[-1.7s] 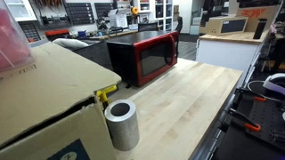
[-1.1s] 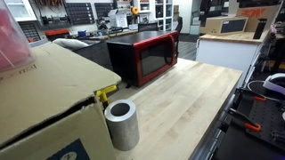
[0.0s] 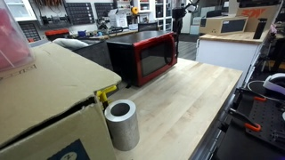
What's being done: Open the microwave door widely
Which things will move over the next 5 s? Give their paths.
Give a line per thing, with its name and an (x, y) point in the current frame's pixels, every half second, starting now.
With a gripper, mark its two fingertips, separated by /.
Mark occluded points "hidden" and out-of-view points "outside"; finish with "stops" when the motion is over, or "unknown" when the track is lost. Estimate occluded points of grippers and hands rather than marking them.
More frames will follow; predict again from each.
red microwave door: (155, 57) (155, 57) (155, 57) (155, 57) (155, 57) (157, 58) (160, 59) (163, 60) stops
gripper: (179, 34)/(176, 38) (175, 38)/(172, 42) (173, 41)/(171, 43) (173, 42)/(171, 43) (173, 42)/(171, 43) (175, 43)/(173, 44) (184, 45)/(182, 47) (197, 42)/(196, 47) (212, 22)/(216, 26) (203, 13)/(204, 17) (177, 23)/(173, 26)

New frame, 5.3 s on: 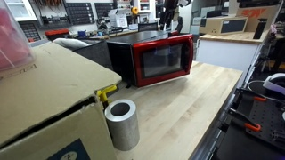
red microwave door: (163, 60) (163, 60) (163, 60) (163, 60) (165, 61) (167, 62) (168, 63) (170, 65) (170, 69) (167, 74) (165, 75)
gripper: (168, 27)/(162, 30) (167, 26)/(161, 29) (170, 33)/(165, 36) (169, 37)/(165, 41) (176, 38)/(169, 42) (185, 35)/(173, 41) (187, 36)/(172, 42) (180, 42)/(164, 44) (180, 44)/(163, 45) (184, 49)/(166, 49) (185, 50)/(166, 50)

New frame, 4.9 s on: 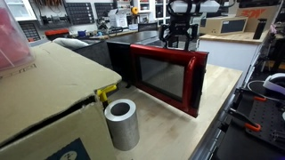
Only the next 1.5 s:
gripper: (185, 50)/(166, 50) (186, 47)/(167, 48) (201, 23)/(185, 27) (213, 7)/(204, 11)

